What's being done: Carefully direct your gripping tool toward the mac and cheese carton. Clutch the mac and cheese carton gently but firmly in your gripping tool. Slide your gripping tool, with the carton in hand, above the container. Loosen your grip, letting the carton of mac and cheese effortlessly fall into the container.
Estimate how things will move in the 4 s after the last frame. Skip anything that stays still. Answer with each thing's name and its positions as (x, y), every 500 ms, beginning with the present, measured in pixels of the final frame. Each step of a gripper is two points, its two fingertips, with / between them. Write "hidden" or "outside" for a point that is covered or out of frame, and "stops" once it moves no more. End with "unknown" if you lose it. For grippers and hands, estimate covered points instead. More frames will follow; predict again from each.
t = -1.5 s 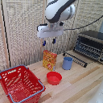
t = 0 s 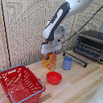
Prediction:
yellow and orange mac and cheese carton: (50, 61) (51, 60) (52, 56) (51, 48) (49, 41) (47, 35) (37, 44) (27, 52) (21, 73)
gripper: (56, 56)/(49, 59) (56, 56)/(50, 58) (54, 54)/(52, 54) (55, 42)/(52, 42) (52, 33)/(49, 33) (49, 30)/(46, 30) (41, 34)/(38, 34) (29, 45)/(26, 45) (21, 67)/(17, 67)

